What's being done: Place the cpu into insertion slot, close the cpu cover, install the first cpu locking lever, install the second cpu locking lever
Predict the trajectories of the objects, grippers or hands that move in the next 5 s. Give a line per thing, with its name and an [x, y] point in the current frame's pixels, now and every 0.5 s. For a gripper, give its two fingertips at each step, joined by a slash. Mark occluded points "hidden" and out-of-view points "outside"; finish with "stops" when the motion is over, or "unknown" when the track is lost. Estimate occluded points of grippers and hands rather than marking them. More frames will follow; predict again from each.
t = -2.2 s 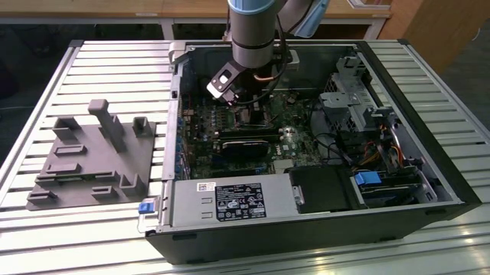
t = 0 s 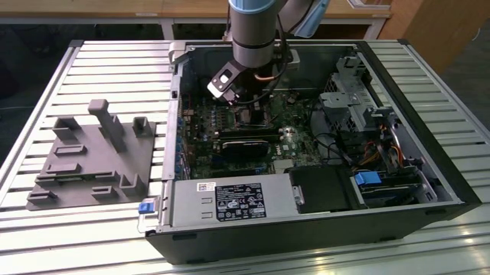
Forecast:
gripper: [254, 129]/[252, 113] [254, 128]/[252, 112] [254, 125]/[252, 111] [254, 122]/[253, 115] [253, 118]/[253, 117] [253, 117]/[253, 117] [253, 117]/[253, 117] [253, 117]/[253, 117] [253, 116]/[253, 116] [253, 114]/[253, 114] [253, 112]/[253, 112]

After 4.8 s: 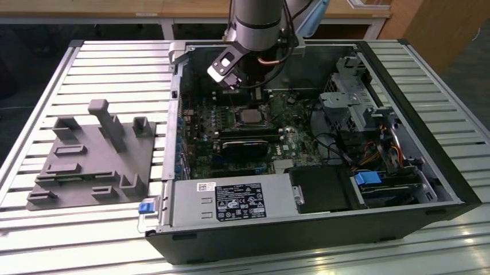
gripper: [253, 113]/[253, 112] [253, 111]/[253, 110] [253, 109]/[253, 108] [253, 107]/[253, 107] [253, 109]/[253, 108] [253, 107]/[253, 107] [255, 106]/[255, 106] [256, 103]/[256, 103] [257, 101]/[257, 100] [263, 100]/[263, 100] [267, 100]/[267, 100]

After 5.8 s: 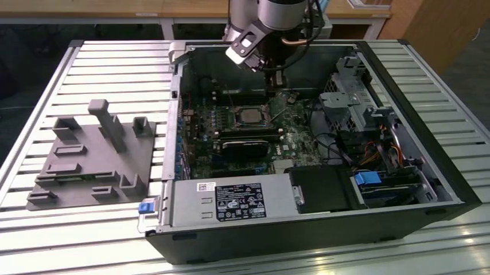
gripper: [269, 102]/[269, 102] [272, 102]/[272, 102] [277, 102]/[277, 102] [281, 103]/[281, 102] [285, 103]/[285, 103] [287, 103]/[287, 103] [288, 104]/[288, 103] [290, 104]/[290, 103] stops

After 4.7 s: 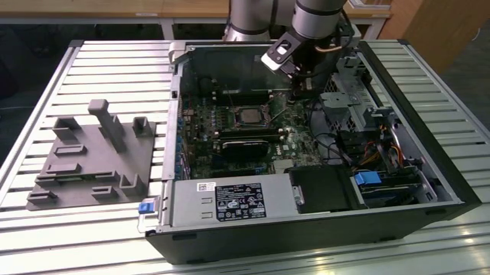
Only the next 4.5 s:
metal CPU cover frame: [276, 108] [276, 107] [276, 107] [275, 106] [273, 106] [271, 105] [269, 104] [266, 104] [264, 104] [262, 104]
gripper: [293, 105]/[293, 104] [292, 107]/[292, 107] [288, 107]/[288, 107] [286, 107]/[286, 107] [285, 107]/[285, 107] [282, 108]/[282, 107] [276, 108]/[276, 108] [271, 108]/[271, 108] [268, 108]/[268, 108] [263, 109]/[263, 109]

